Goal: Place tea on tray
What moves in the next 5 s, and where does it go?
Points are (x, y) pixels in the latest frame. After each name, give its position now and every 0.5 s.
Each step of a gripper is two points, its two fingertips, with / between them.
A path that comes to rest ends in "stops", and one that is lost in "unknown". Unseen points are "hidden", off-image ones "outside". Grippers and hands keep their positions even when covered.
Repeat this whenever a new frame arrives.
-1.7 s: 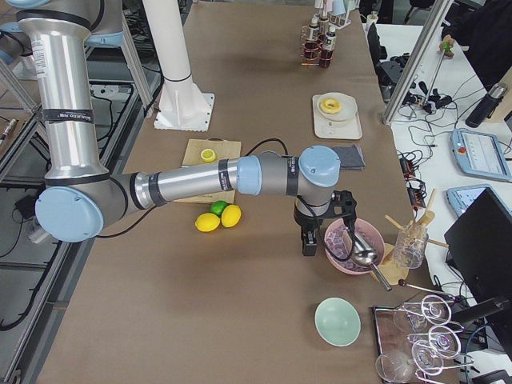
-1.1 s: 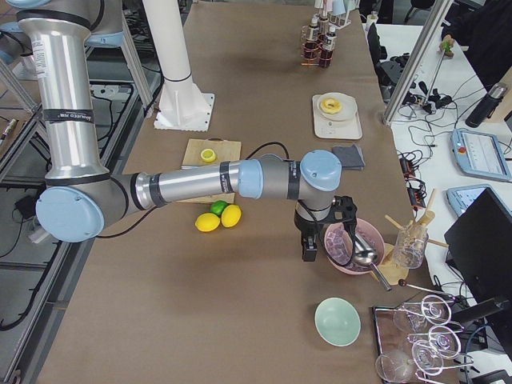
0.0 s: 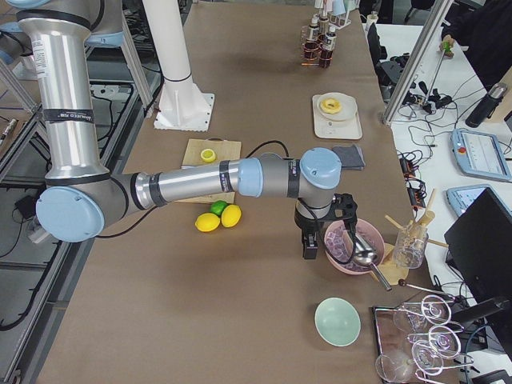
robot's left gripper: outside outside outside outside outside/(288, 5) (290, 9)/(289, 15) (306, 10)/(305, 18) (312, 14)/(311, 22) (315, 18)/(314, 27) (314, 20)/(313, 27) (313, 22)/(313, 25)

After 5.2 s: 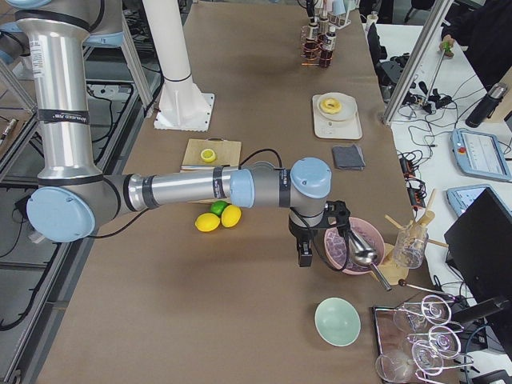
dark tea bottle with white cap: (311, 40) (313, 31) (311, 21) (309, 11) (299, 19) (291, 42) (284, 65) (277, 82) (273, 90) (271, 93) (271, 95)
robot's left gripper: (313, 21)/(313, 24) (316, 14)/(316, 16) outside outside (299, 2)/(299, 5) (290, 24)/(291, 27) (282, 48)/(283, 51) (277, 63)/(279, 67) (272, 71)/(272, 75) (270, 75)/(271, 79) (269, 77)/(270, 81)
robot's right gripper: (299, 234)/(302, 262) (296, 236)/(299, 265) (294, 237)/(297, 265) stops

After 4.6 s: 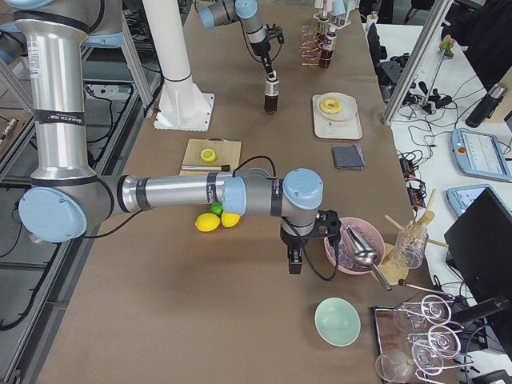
robot's left gripper: (270, 75)/(271, 79) (269, 77)/(270, 81) (269, 78)/(270, 83) (269, 69)/(270, 80) (278, 54)/(278, 64) (288, 50)/(286, 60) (298, 39)/(294, 50) (298, 14)/(292, 24) outside outside outside
robot's right gripper: (291, 240)/(293, 268) (292, 239)/(294, 268) (291, 240)/(293, 269) (292, 239)/(294, 268) (294, 237)/(297, 266) (300, 233)/(303, 261) (306, 226)/(309, 254) (311, 206)/(315, 233) (309, 138)/(312, 159) (295, 85)/(296, 101) (275, 63)/(275, 76)

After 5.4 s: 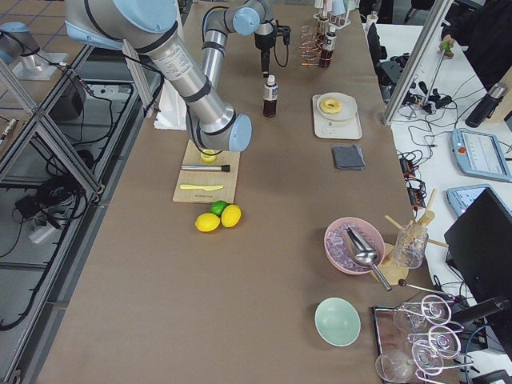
robot's right gripper: (267, 65)/(266, 78) (270, 68)/(269, 81) (274, 70)/(274, 81) (275, 74)/(274, 84) (275, 76)/(274, 85) (274, 80)/(274, 82) (275, 81)/(275, 81) (277, 76)/(276, 83) (276, 74)/(274, 85) (274, 78)/(273, 85) (274, 78)/(273, 84)

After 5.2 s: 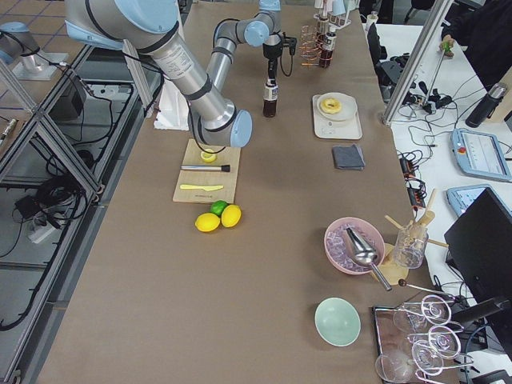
dark tea bottle with white cap: (270, 97) (270, 95) (276, 92) (286, 91) (306, 98) (326, 105) (334, 110) (334, 112) (336, 114) stops
robot's right gripper: (274, 78)/(273, 84) (273, 78)/(272, 83) (279, 71)/(278, 75) (293, 74)/(292, 78) (320, 78)/(320, 82) (339, 85)/(339, 90) (340, 91)/(341, 96) (344, 96)/(344, 100) (344, 97)/(345, 102) (344, 94)/(346, 104) (341, 81)/(342, 95)

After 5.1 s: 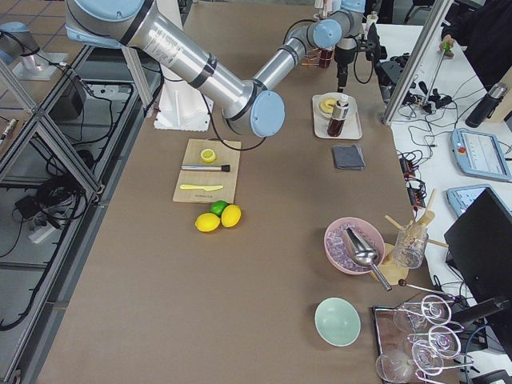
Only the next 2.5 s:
robot's right gripper: (338, 79)/(339, 93) (310, 93)/(311, 107) (300, 152)/(307, 168) (295, 203)/(303, 226) (285, 230)/(291, 257) (281, 236)/(286, 264)

